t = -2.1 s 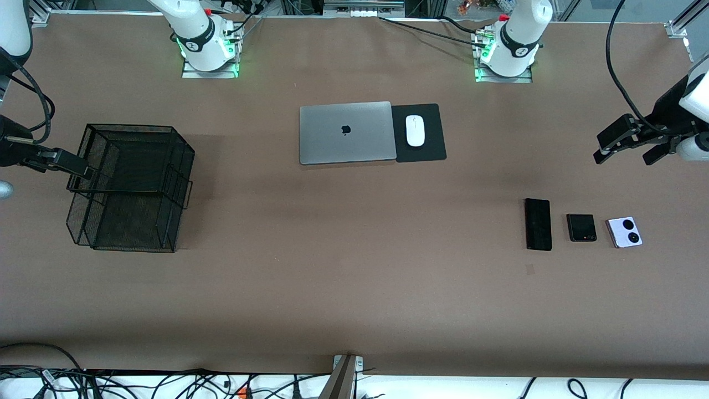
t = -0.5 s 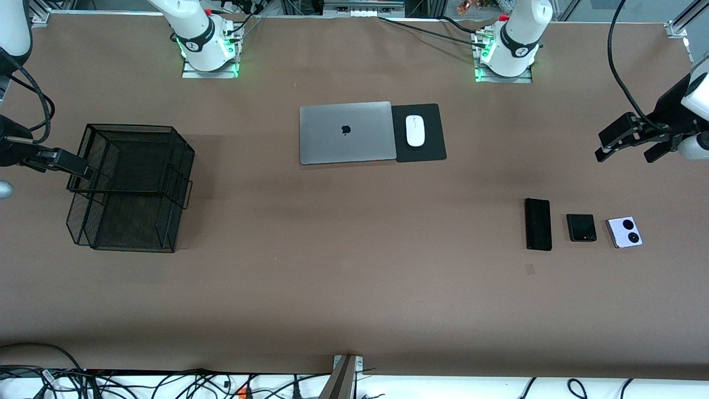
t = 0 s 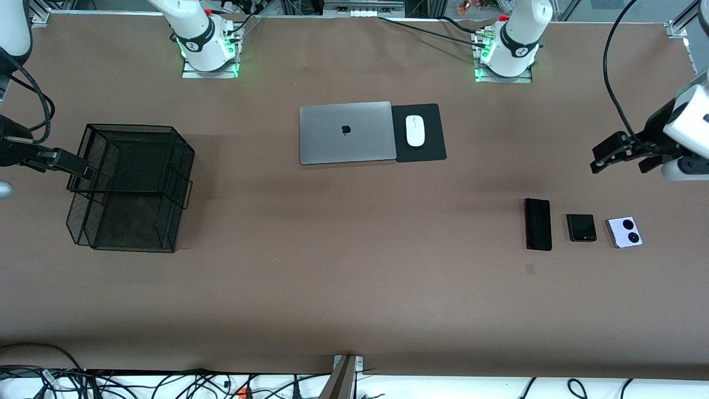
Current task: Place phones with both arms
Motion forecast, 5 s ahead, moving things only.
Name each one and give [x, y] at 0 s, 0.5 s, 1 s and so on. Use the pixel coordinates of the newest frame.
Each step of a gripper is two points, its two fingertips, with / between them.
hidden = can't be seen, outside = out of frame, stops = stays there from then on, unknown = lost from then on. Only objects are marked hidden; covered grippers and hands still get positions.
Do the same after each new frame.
robot's left gripper: [593, 169]/[637, 168] [592, 179]/[635, 177] [591, 181]/[634, 179] [566, 205]/[607, 209] [541, 213]/[576, 224] [545, 233]/[576, 239] [537, 236]/[566, 239] [525, 232]/[554, 234] [524, 225]/[552, 227] stops

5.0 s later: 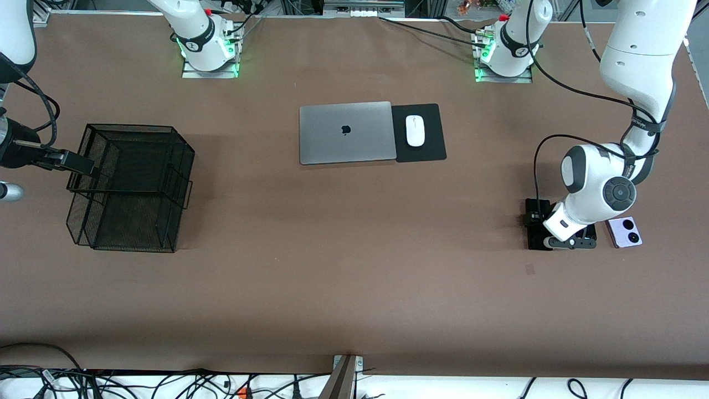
long black phone: [538, 224] [538, 225] [528, 236] [469, 227] [410, 219] [373, 215] [340, 212] [336, 216] [338, 222] stops
robot's left gripper: [526, 224]/[549, 225] [526, 225]/[549, 226] [516, 236]/[541, 236] [457, 229]/[482, 227] [391, 219]/[415, 214] [360, 217]/[384, 213] [325, 212]/[348, 210] [323, 220]/[346, 218] [324, 223]/[350, 220] [324, 226]/[352, 222] [358, 227]/[389, 222]

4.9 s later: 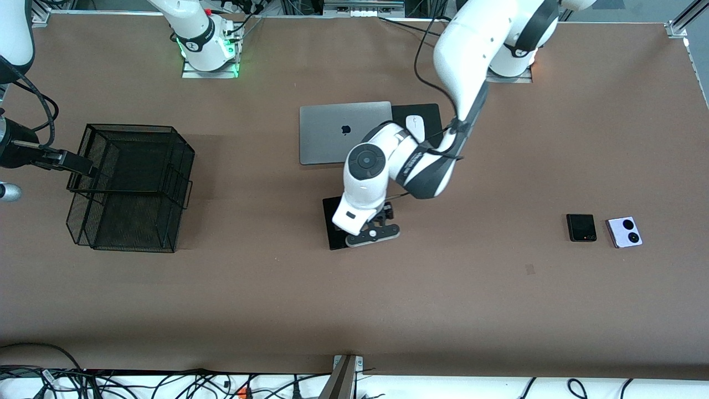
robot's left gripper: [348, 229]/[378, 222] [393, 227]/[426, 227] [450, 222]/[484, 230] [502, 223]/[536, 233] [527, 220]/[561, 234] [583, 229]/[619, 241] [581, 237]/[616, 242] [580, 235]/[612, 236] [576, 234]/[607, 233] [573, 232]/[603, 231] [570, 234]/[599, 233]
robot's right gripper: [53, 166]/[93, 174] [54, 166]/[94, 174] [103, 172]/[144, 176] [204, 200]/[241, 202] [265, 204]/[298, 203] [300, 218]/[331, 213] [313, 217]/[342, 210] [320, 222]/[348, 214] stops

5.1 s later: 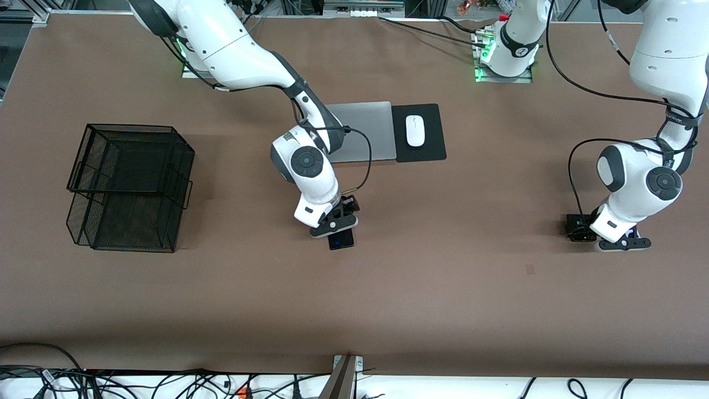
long black phone: [338, 223] [338, 223] [338, 223] [338, 223] [339, 223] [334, 223] [284, 220] [234, 216] [175, 204] [93, 177] [78, 158]
small black flip phone: [582, 227] [582, 227] [582, 227] [583, 227] [585, 226] [586, 226] [586, 227] [586, 227] [585, 229] [583, 233] [528, 237]
robot's left gripper: [569, 235]/[599, 233] [567, 233]/[596, 232] [564, 232]/[593, 230] [567, 231]/[596, 229] [568, 230]/[597, 228] [573, 228]/[602, 226] [572, 229]/[599, 227] [573, 230]/[597, 228] [573, 231]/[597, 230] [571, 235]/[597, 234] [515, 239]/[541, 237]
robot's right gripper: [322, 225]/[349, 216] [322, 224]/[350, 215] [323, 226]/[350, 217] [323, 226]/[350, 217] [325, 225]/[351, 216] [326, 226]/[349, 218] [323, 228]/[346, 221] [264, 230]/[293, 226] [143, 191]/[179, 195] [68, 171]/[106, 176] [65, 156]/[97, 158]

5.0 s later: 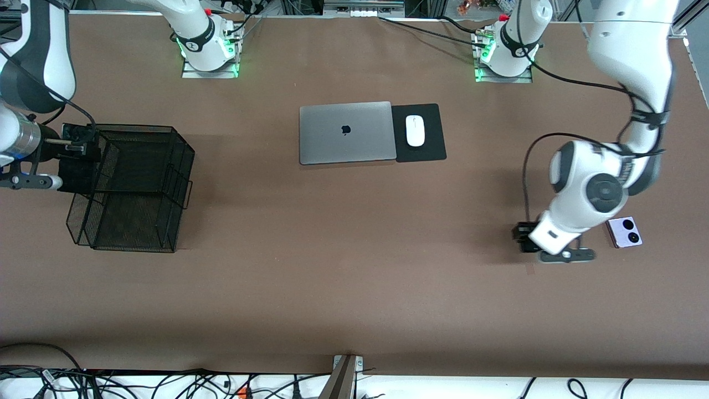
long black phone: [78, 158] [91, 151] [87, 152] [89, 155] [91, 158] [94, 159] [98, 159] [102, 160] stops
small black flip phone: [533, 237] [461, 235] hidden [342, 205] [338, 209] [335, 213] stops
robot's left gripper: [519, 239]/[546, 238] [448, 235]/[474, 233] [391, 216]/[416, 214] [340, 207]/[365, 205] [321, 207]/[344, 207] [322, 219]/[346, 219] [321, 218]/[347, 219] [318, 220]/[346, 220] [327, 221]/[357, 220] [381, 230]/[413, 230] [442, 240]/[476, 242]
robot's right gripper: [64, 157]/[97, 159] [79, 149]/[108, 151] [77, 149]/[104, 151] [79, 150]/[106, 153] [78, 154]/[106, 157] [80, 155]/[108, 158] [86, 155]/[113, 159] [82, 155]/[114, 160] [72, 160]/[107, 165] [66, 164]/[104, 167] [139, 176]/[177, 179]

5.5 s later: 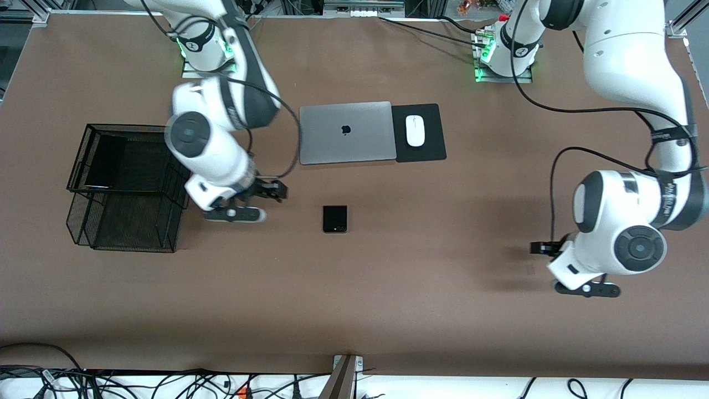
small black flip phone: [335, 218] [335, 218] [335, 218] [335, 218] [335, 218] [335, 218] [335, 218] [325, 216] [253, 196] [182, 176] [125, 161]
robot's left gripper: [537, 249]/[574, 251] [593, 249]/[631, 257] [592, 250]/[630, 257] [629, 253]/[664, 254] [631, 251]/[663, 249] [619, 244]/[648, 240] [614, 241]/[642, 236] [616, 238]/[644, 233] [613, 239]/[640, 233] stops
robot's right gripper: [242, 197]/[276, 198] [295, 211]/[326, 214] [315, 218]/[344, 224] [319, 218]/[347, 223] [318, 219]/[346, 223] [320, 219]/[349, 219] [320, 220]/[348, 219] [323, 221]/[346, 220] [290, 218]/[316, 220] [181, 179]/[211, 184] [107, 155]/[137, 159]

